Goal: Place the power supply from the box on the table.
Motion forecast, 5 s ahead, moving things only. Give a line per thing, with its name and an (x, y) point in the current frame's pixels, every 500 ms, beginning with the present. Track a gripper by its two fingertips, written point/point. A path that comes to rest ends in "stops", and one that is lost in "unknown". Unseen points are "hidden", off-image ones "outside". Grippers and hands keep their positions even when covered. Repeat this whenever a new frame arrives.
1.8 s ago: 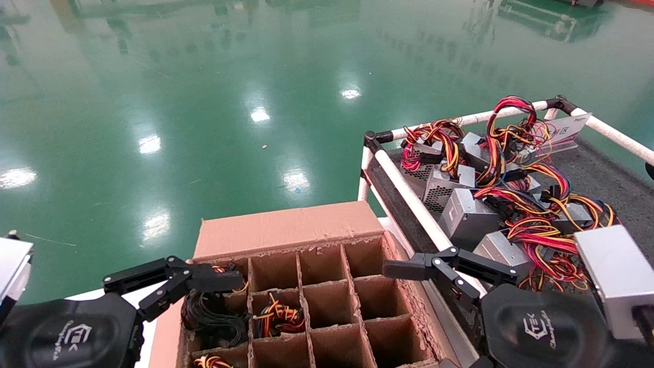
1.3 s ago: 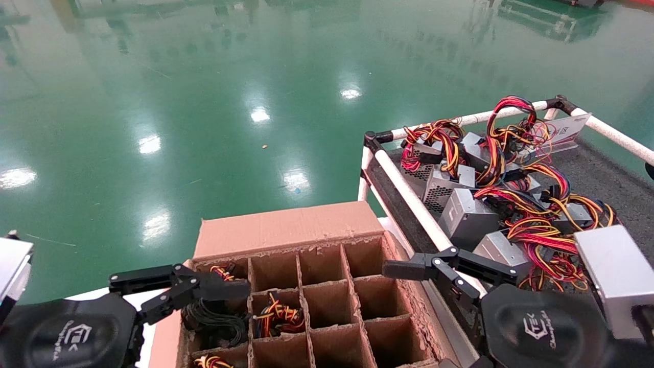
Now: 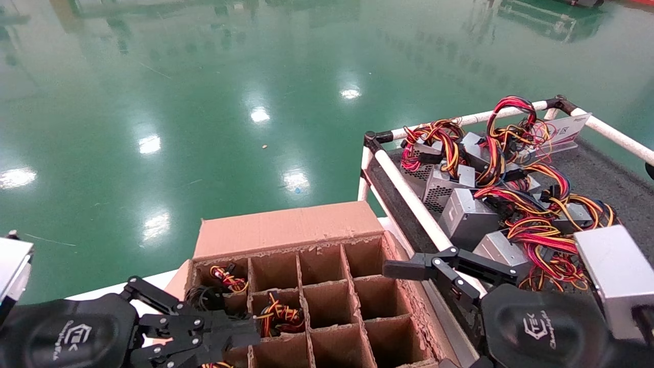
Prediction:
grey power supply with coloured cables: (278, 325) (278, 325) (278, 325) (278, 325) (278, 325) (278, 325) (278, 325) (278, 325) (278, 324) (279, 294) (343, 178)
left gripper: (259, 328)/(260, 338) (258, 316)/(259, 352) (257, 305)/(259, 365) (248, 291)/(249, 367) (241, 280)/(241, 367) stops
right gripper: (384, 269)/(386, 367) (390, 277)/(390, 367) (395, 284)/(394, 367) (345, 292)/(330, 363) (300, 294)/(275, 354) (285, 286)/(259, 339) (278, 294)/(254, 336) (272, 305)/(257, 330) (265, 308)/(261, 317) (274, 234)/(272, 243) (368, 76)/(365, 80)

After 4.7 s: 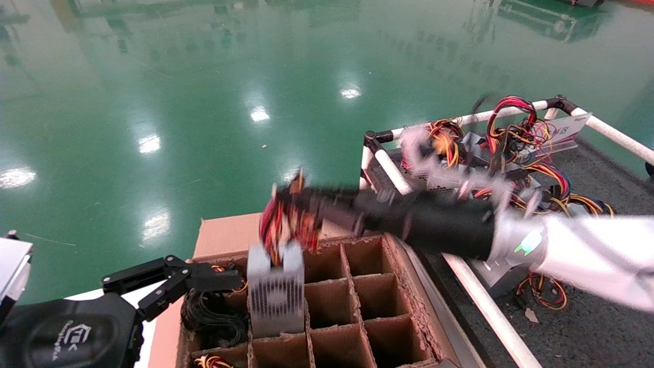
grey power supply with coloured cables: (279, 274) (385, 114) (569, 102) (625, 140) (618, 158) (574, 166) (534, 167) (528, 169) stops
right gripper: (280, 191)/(278, 200) (426, 0)/(423, 0) outside outside outside (610, 101)/(607, 107) (555, 110)/(552, 117) (534, 120)/(531, 126) (533, 126)/(530, 132) (532, 131)/(528, 137) (535, 125)/(528, 130)

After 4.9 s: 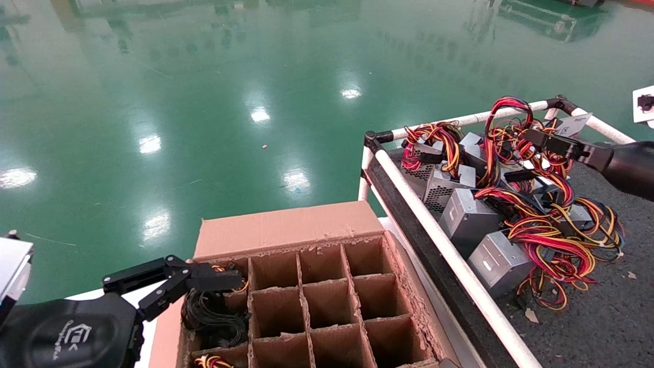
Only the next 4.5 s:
right gripper: (532, 131)/(525, 136) (547, 101)/(538, 105) (553, 87)/(520, 87) (521, 100)/(485, 112) (471, 138)/(441, 174) (422, 207)/(408, 264) (375, 293)/(382, 367) (381, 278)/(385, 367) (382, 274)/(386, 367) (382, 273)/(386, 367)

